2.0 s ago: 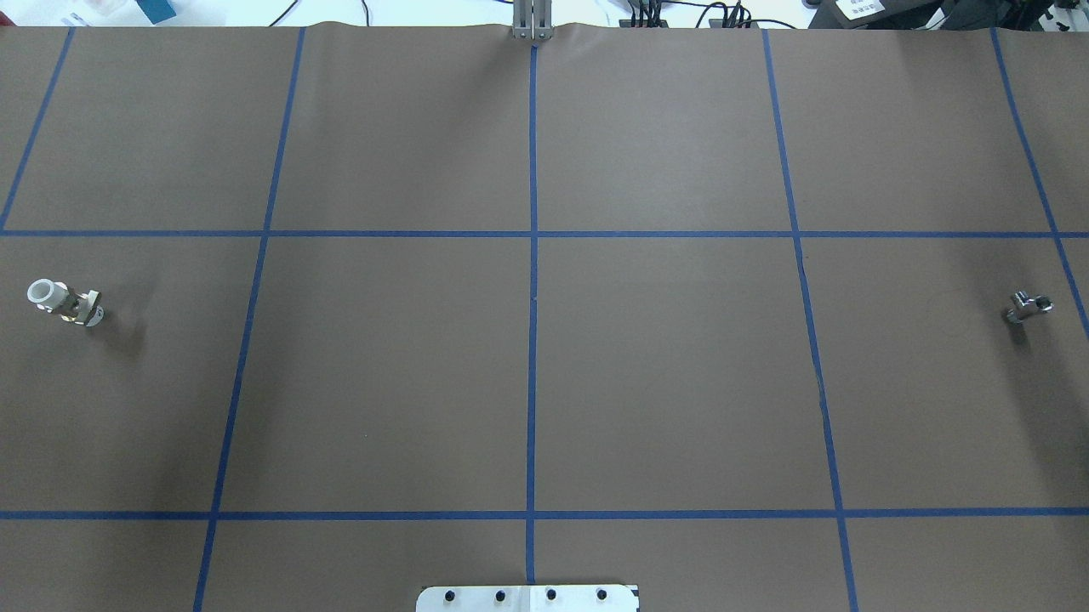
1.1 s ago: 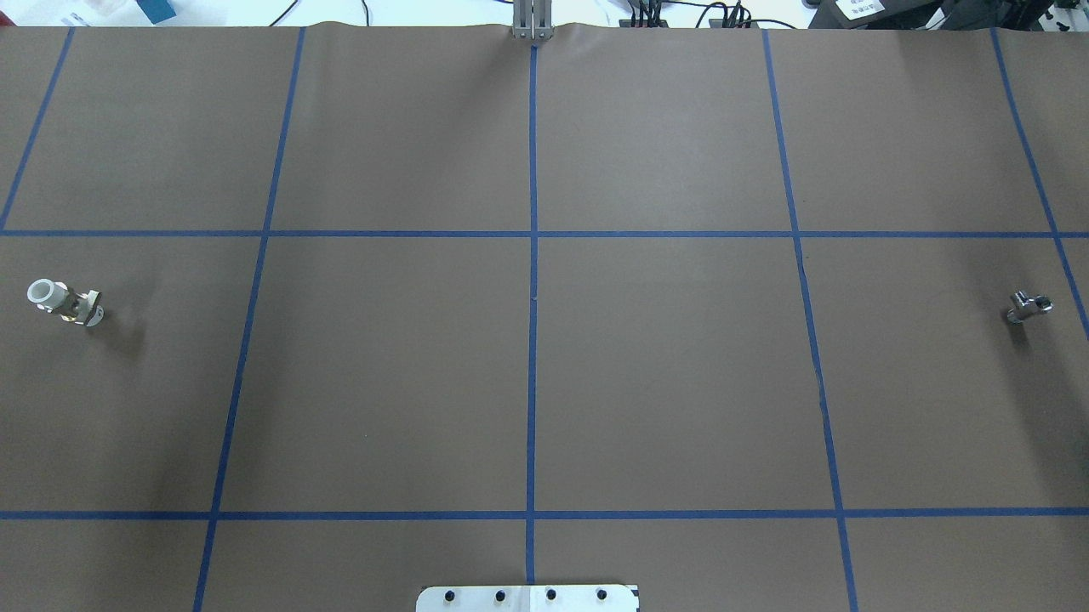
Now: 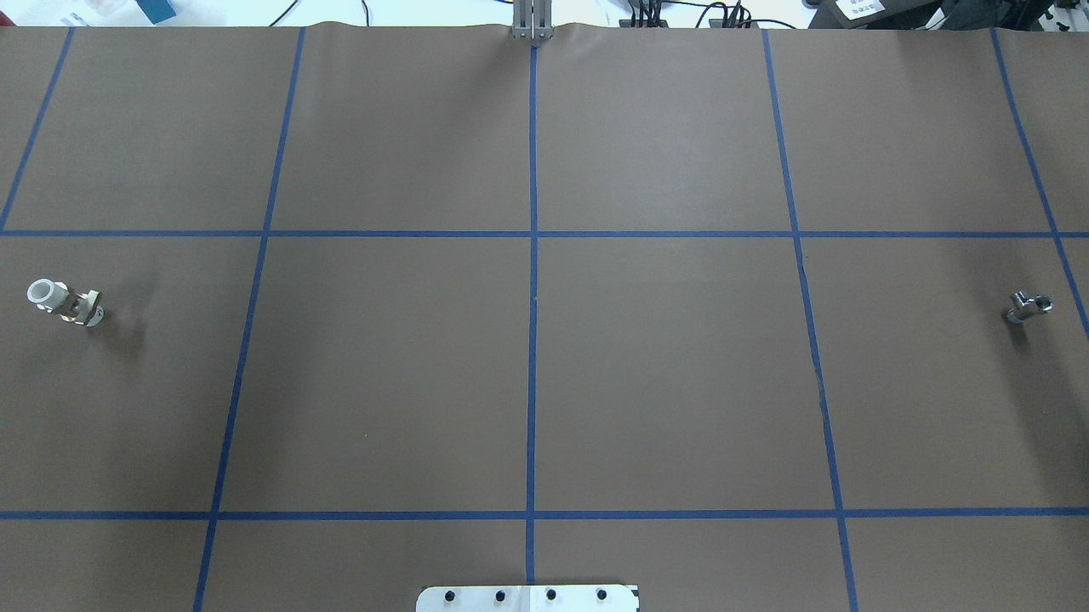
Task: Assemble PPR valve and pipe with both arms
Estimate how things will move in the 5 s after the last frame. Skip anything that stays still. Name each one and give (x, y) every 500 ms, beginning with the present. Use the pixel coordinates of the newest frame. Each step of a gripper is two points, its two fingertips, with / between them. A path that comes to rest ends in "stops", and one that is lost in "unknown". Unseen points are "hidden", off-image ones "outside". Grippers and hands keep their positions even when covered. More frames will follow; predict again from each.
white PPR valve: (66, 303) (66, 303) (66, 303) (66, 303) (69, 302) (74, 302) (79, 301) (159, 252) (317, 225) (504, 223) (527, 250)
robot's left gripper: outside outside outside/(56, 284) (10, 291)/(74, 298) (25, 296)/(85, 303) (35, 298)/(83, 303) (51, 300)/(82, 303) (117, 245)/(150, 246) (333, 225)/(368, 223) (486, 221)/(519, 219) (510, 247)/(541, 246)

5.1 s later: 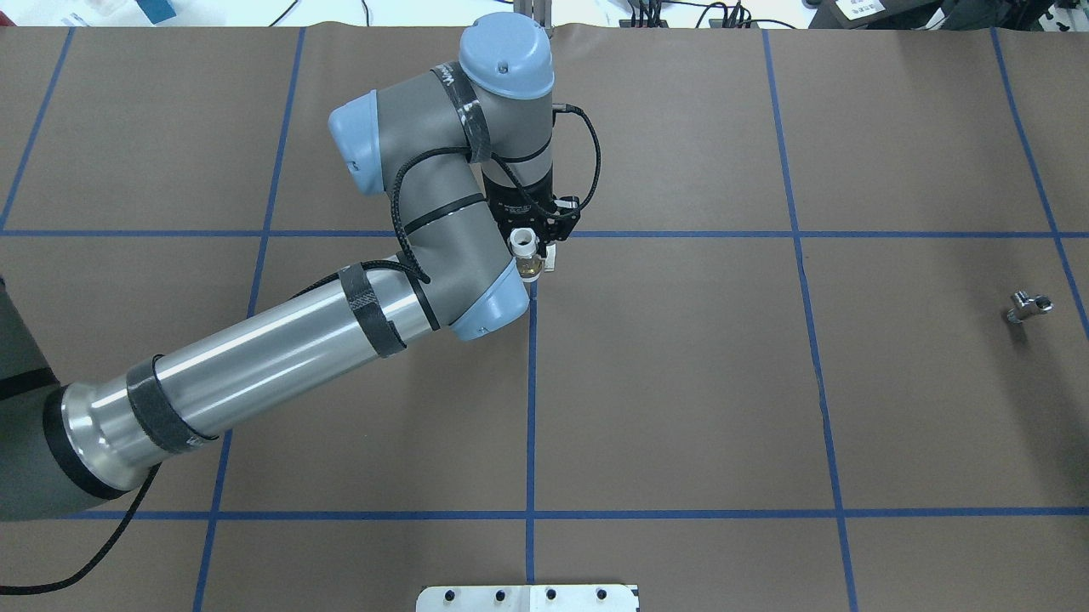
robot's left gripper: (512, 251)/(543, 249) (520, 263)/(551, 263) (504, 259)/(564, 258) (501, 242)/(566, 240) (351, 219)/(421, 224) (131, 189)/(202, 207) (74, 186)/(144, 208) stops
robot's right gripper: outside outside outside outside outside outside (1046, 281)/outside (1025, 302)/(1075, 285) (1015, 314)/(1064, 296) (1015, 319)/(1054, 304) (1014, 319)/(1047, 306)

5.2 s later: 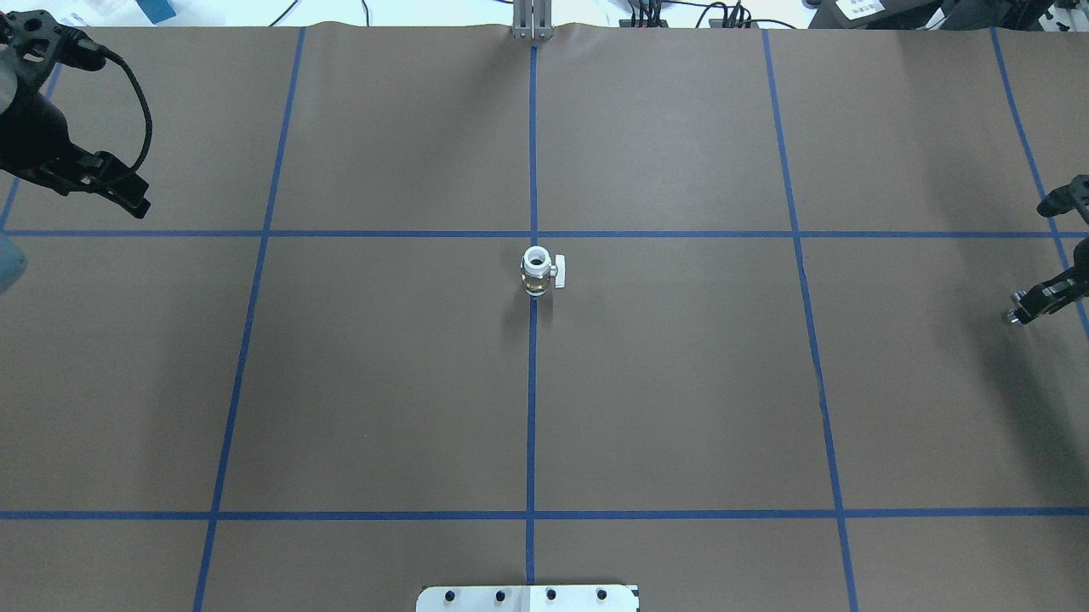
chrome pipe fitting: (1026, 308) (1025, 288) (966, 255) (874, 215) (782, 176) (661, 200) (537, 231) stops
robot's left gripper: (75, 190)/(144, 211) (75, 191)/(144, 212) (55, 186)/(124, 209) outside/(22, 199) outside outside stops
robot's right gripper: (1017, 318)/(1042, 308) (1018, 307)/(1032, 301) (991, 241)/(1007, 235) (872, 166)/(891, 164) (668, 202)/(690, 203) (557, 224)/(579, 224) (546, 246)/(567, 245) (536, 248)/(557, 247) stops

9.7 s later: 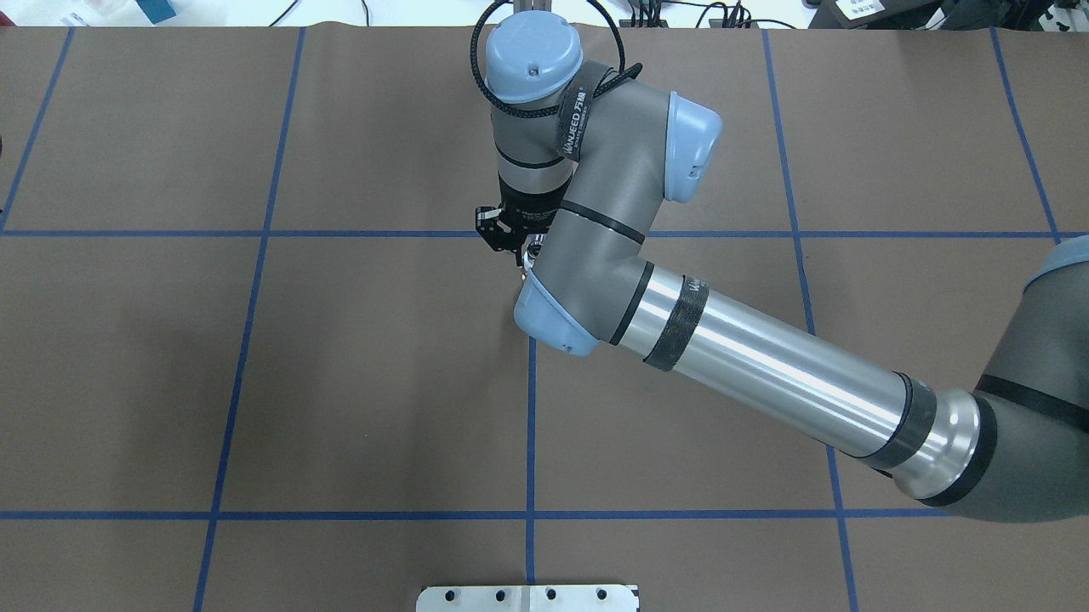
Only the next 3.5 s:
robot's right gripper: (519, 260)/(552, 258) (523, 201)/(600, 205) (807, 150)/(891, 148) (1057, 195)/outside outside outside outside outside

